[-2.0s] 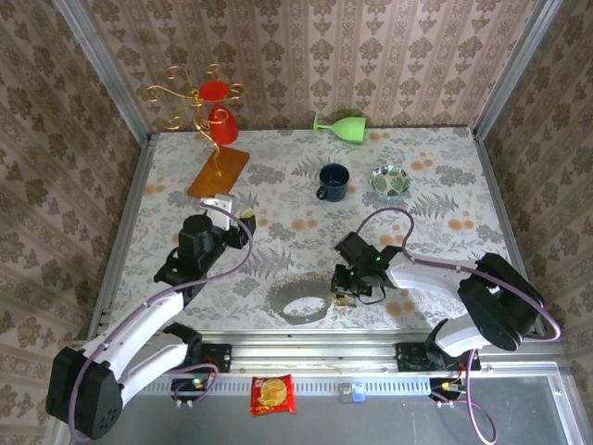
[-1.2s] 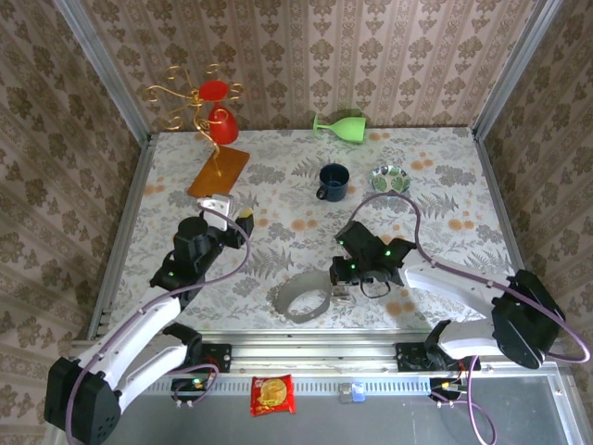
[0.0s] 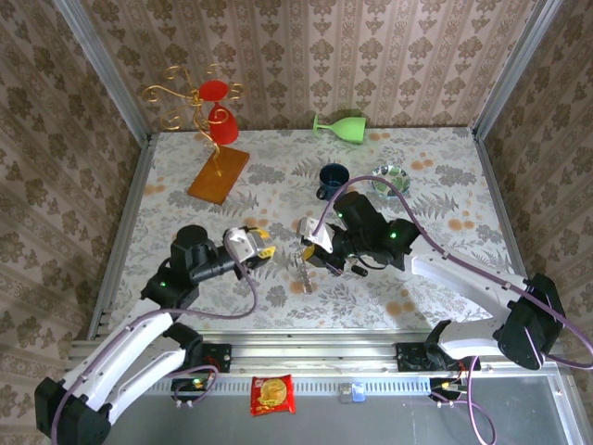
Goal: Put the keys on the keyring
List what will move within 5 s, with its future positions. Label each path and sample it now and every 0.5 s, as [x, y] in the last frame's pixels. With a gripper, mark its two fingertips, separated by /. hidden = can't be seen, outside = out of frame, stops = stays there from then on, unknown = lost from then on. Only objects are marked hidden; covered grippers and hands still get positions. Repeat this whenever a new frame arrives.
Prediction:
robot's left gripper: [269, 236]/[274, 247] [292, 258]/[293, 268] [295, 263]/[296, 269] [296, 265]/[296, 265] [298, 264]/[298, 264] [299, 266]/[299, 266] [295, 258]/[297, 267] [297, 262]/[298, 267] [298, 266]/[298, 266] [298, 264]/[298, 264] [294, 258]/[296, 266]
robot's right gripper: [304, 257]/[304, 257] [302, 263]/[302, 263] [298, 267]/[298, 267] [307, 269]/[308, 256] [305, 268]/[306, 258] [300, 266]/[300, 266] [303, 264]/[303, 264] [301, 267]/[301, 266] [307, 268]/[308, 258] [300, 266]/[301, 258] [301, 266]/[301, 265]

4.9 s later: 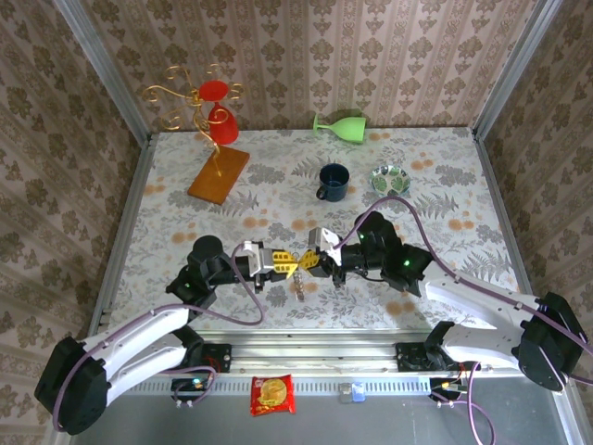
robot's right gripper: [300, 265]/[300, 264] [301, 268]/[301, 268] [305, 273]/[305, 263] [303, 272]/[304, 262] [301, 266]/[301, 265] [299, 268]/[299, 267] [313, 261]/[317, 250] [357, 262]/[368, 260] [346, 261]/[359, 259] [347, 265]/[355, 263] [351, 263]/[355, 262]

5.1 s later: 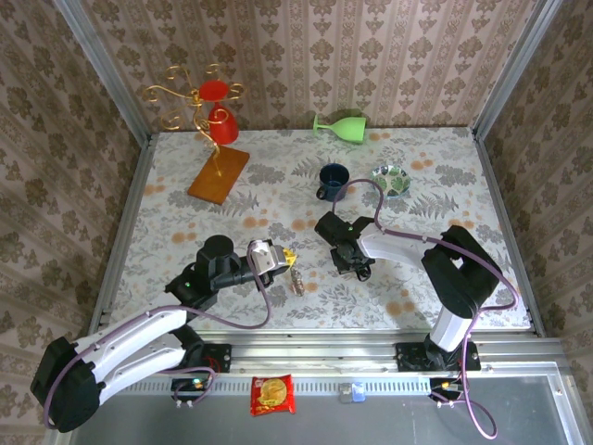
key with black tag: [359, 273] [359, 273] [359, 273] [359, 273] hidden [321, 272] [333, 283] [342, 289] stops
robot's right gripper: [351, 263]/[355, 262] [352, 262]/[355, 261] [353, 264]/[357, 263] [355, 262]/[356, 262] [339, 262]/[339, 261] [320, 264]/[320, 264] [341, 285]/[341, 285] [342, 278]/[343, 278] [341, 280]/[344, 279] [345, 277]/[349, 276] [343, 279]/[351, 275]

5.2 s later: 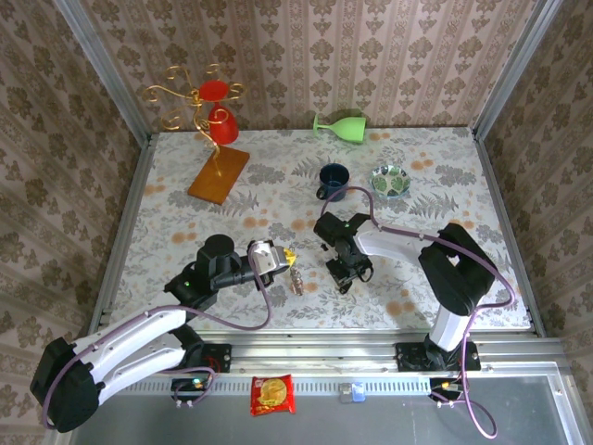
key with black tag: [345, 286] [344, 286] [343, 286] hidden [334, 278] [351, 297] [345, 300] [343, 295] stops
robot's right gripper: [343, 281]/[350, 277] [349, 279]/[351, 278] [349, 278]/[349, 278] [332, 261]/[332, 261] [325, 270]/[326, 270] [348, 292]/[349, 292] [343, 290]/[343, 290] [340, 286]/[345, 285] stops

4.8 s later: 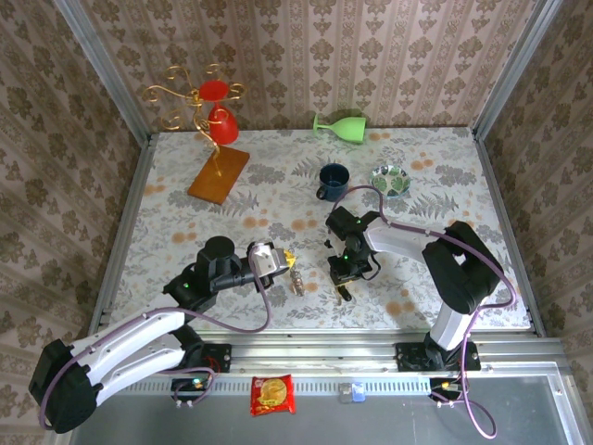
key with black tag: [343, 294] [341, 293] [331, 277] [322, 261] [311, 255] [304, 257] [301, 257] [301, 256] [303, 255] [304, 259] [307, 266]
robot's right gripper: [338, 283]/[341, 282] [338, 282]/[339, 282] [333, 265]/[334, 265] [322, 251]/[322, 250] [310, 246]/[310, 245] [303, 252]/[303, 251] [300, 251]/[300, 250] [300, 248]/[300, 247] [303, 245]/[303, 245] [303, 251]/[307, 245] [307, 254]/[312, 239]

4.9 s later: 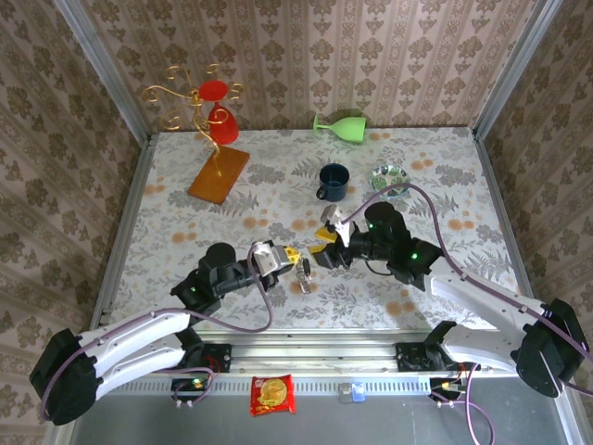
robot's right gripper: [309, 250]/[316, 236] [303, 259]/[304, 248] [303, 256]/[303, 255] [305, 260]/[305, 260] [302, 264]/[302, 264] [305, 267]/[305, 254] [311, 265]/[313, 254] [309, 261]/[310, 260] stops

